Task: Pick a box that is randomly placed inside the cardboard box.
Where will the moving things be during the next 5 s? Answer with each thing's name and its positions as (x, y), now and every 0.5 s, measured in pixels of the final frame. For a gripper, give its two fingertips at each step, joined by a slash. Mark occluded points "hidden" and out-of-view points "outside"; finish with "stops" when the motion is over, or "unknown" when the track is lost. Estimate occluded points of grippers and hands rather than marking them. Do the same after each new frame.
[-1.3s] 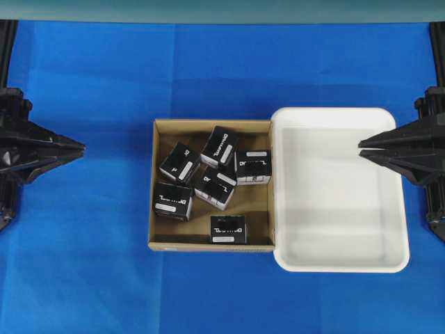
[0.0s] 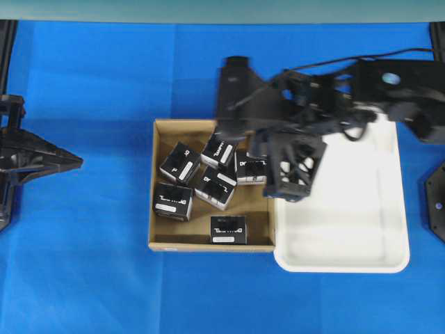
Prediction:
small black box with white label: (179, 163) (179, 163) (179, 163) (179, 163) (179, 163) (179, 163) (179, 163) (177, 160) (189, 128) (235, 112) (295, 117)
robot's left gripper: (87, 162)/(87, 162) (77, 164)/(77, 164) (74, 168)/(74, 168) stops
robot's right gripper: (254, 157)/(254, 157) (217, 128)/(217, 128) (206, 121)/(206, 120) (184, 132)/(182, 127) (192, 161)/(166, 123) (200, 174)/(171, 139) (194, 178)/(167, 145) (192, 174)/(173, 153) (195, 151)/(177, 124) (265, 99)/(255, 67) (323, 115)/(318, 86)

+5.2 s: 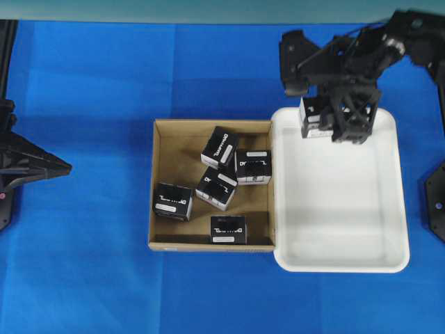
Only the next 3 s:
small black box with white label: (319, 119) (308, 133) (304, 140) (305, 142) stops
robot's left gripper: (74, 169)/(74, 169) (77, 168)/(77, 168) (77, 166)/(77, 166) (77, 167)/(77, 167) (77, 171)/(77, 171) (77, 171)/(77, 171) (73, 156)/(73, 156)
robot's right gripper: (322, 130)/(319, 102) (306, 147)/(305, 122) (302, 151)/(301, 126) (296, 153)/(301, 113) (299, 125)/(306, 77) (337, 116)/(346, 61) (378, 158)/(375, 101)

